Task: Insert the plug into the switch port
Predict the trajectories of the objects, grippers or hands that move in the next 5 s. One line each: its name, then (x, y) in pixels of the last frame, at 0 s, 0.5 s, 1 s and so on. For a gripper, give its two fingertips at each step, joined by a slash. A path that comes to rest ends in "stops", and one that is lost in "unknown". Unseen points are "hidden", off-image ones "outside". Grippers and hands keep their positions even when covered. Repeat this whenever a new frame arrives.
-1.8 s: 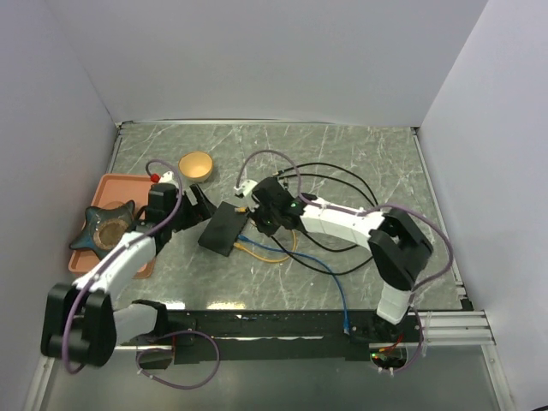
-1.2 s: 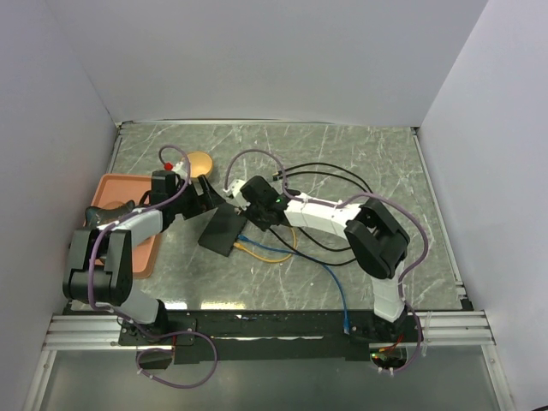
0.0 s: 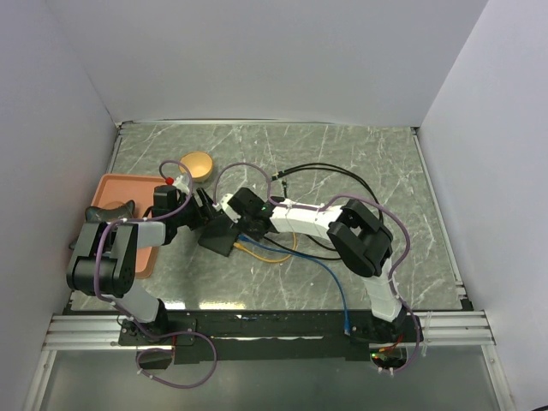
robot's left gripper: (212, 219)/(226, 212) (212, 219)/(225, 212) (212, 219)/(225, 212) (212, 219)/(225, 212) (213, 219)/(225, 213) (216, 218)/(223, 214) (217, 218)/(224, 215) (214, 223)/(222, 220) (204, 227)/(222, 219) (199, 230)/(219, 220) (189, 219)/(210, 209)
robot's right gripper: (255, 234)/(255, 234) (253, 234)/(253, 234) (253, 234)/(253, 234) (250, 232)/(250, 232) (250, 234)/(250, 234) (250, 234)/(250, 234) (249, 234)/(249, 234) (247, 237)/(247, 237) (243, 238)/(244, 237) (244, 235)/(258, 219) (269, 194)/(294, 183)

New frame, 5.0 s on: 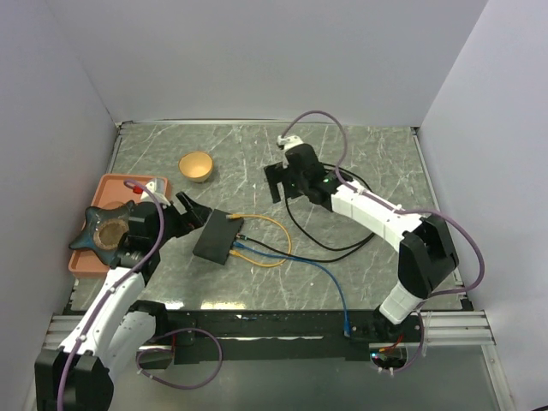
black cable: (328, 207) (328, 207) (328, 207) (328, 207) (328, 207) (324, 209) (313, 212) (308, 214) (307, 214) (305, 214) (303, 213)
robot's left gripper: (189, 218)/(209, 209) (188, 220)/(209, 211) (189, 222)/(210, 213) (189, 222)/(211, 213) (189, 222)/(210, 213) (192, 221)/(213, 214) (206, 218)/(222, 216) (212, 215)/(224, 217) (218, 215)/(224, 217) (221, 218)/(222, 218) (212, 207)/(212, 207)
robot's right gripper: (271, 192)/(297, 183) (274, 189)/(298, 184) (282, 190)/(294, 188) (285, 194)/(290, 194) (287, 195)/(287, 195) (281, 211)/(281, 211) (243, 224)/(243, 224) (242, 231)/(242, 231) (239, 234)/(239, 234) (234, 239)/(242, 226) (229, 230)/(247, 208)

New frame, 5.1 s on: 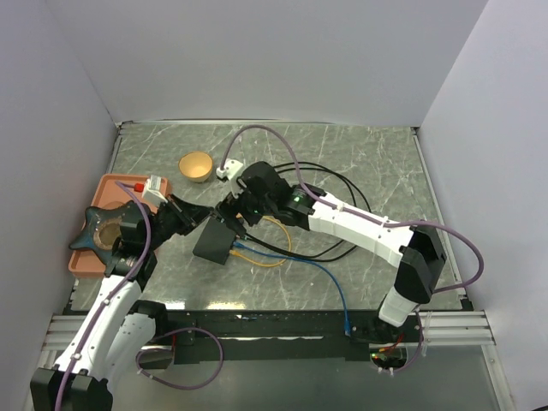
black cable: (302, 213) (300, 213) (300, 213) (300, 213) (299, 214) (301, 215) (307, 214) stops
robot's left gripper: (212, 208)/(212, 208) (212, 210)/(212, 210) (211, 209)/(212, 209) (212, 209)/(212, 209) (212, 209)/(212, 209) (206, 215)/(217, 205) (195, 217)/(212, 204) (189, 232)/(209, 217) (196, 234)/(215, 220) (200, 233)/(220, 220) (202, 232)/(222, 220)
robot's right gripper: (227, 225)/(244, 204) (214, 227)/(226, 210) (221, 223)/(227, 216) (218, 226)/(229, 212) (221, 221)/(222, 220) (226, 219)/(226, 219) (246, 218)/(246, 218) (256, 220)/(256, 220) (256, 231)/(256, 231) stops

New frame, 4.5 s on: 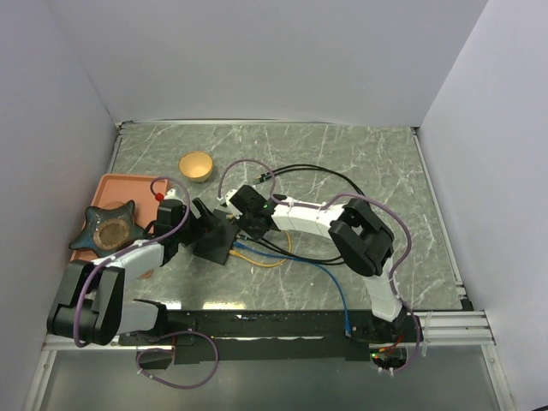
robot's right gripper: (255, 234)/(255, 234) (254, 233)/(254, 233) (252, 234)/(252, 234) (251, 233)/(251, 233) (251, 233)/(251, 233) (251, 234)/(251, 234) (250, 235)/(250, 235) (250, 235)/(250, 235) (249, 235)/(249, 235) (245, 240)/(245, 240) (245, 240)/(245, 240)

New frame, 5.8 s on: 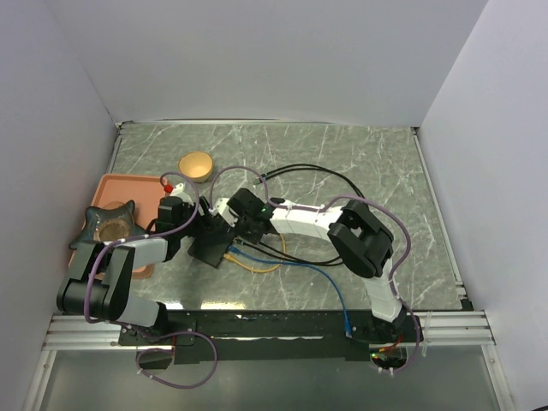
yellow cable: (259, 245) (261, 243) (265, 240) (267, 236) (267, 237) (265, 239) (262, 243) (263, 242) (264, 242) (264, 237) (261, 235)
robot's left gripper: (208, 224)/(224, 218) (208, 225)/(225, 218) (210, 225)/(226, 219) (211, 225)/(227, 219) (213, 222)/(227, 218) (213, 222)/(227, 217) (214, 221)/(227, 217) (217, 219)/(226, 217) (218, 219)/(227, 217) (203, 225)/(224, 217) (195, 228)/(217, 216)
robot's right gripper: (248, 238)/(248, 238) (249, 236)/(249, 236) (251, 232)/(251, 232) (251, 229)/(251, 229) (252, 232)/(252, 232) (252, 232)/(252, 232) (249, 236)/(249, 236) (251, 235)/(251, 235) (251, 234)/(251, 234) (242, 228)/(244, 225) (232, 226)/(246, 207)

